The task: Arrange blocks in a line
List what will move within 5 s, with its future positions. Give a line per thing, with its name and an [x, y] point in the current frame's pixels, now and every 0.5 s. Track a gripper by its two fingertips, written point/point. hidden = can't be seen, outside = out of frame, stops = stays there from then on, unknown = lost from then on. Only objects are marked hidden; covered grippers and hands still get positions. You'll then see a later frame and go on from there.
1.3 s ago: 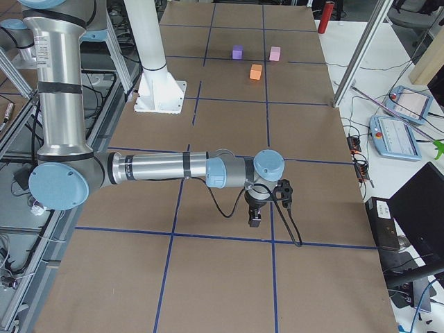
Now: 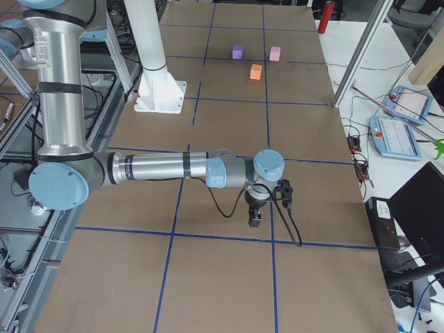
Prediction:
orange block: [256, 72] [256, 72] [256, 72] [256, 72] [256, 72] [256, 71] [256, 66] [256, 59] [256, 53] stops
right gripper: outside [264, 40]/[265, 36] [261, 48]/[262, 43] [259, 57]/[259, 52] [257, 65]/[258, 60] [256, 73]/[256, 68] [256, 68]/[256, 63] [256, 60]/[256, 56] [257, 54]/[257, 50] [257, 53]/[257, 49] outside

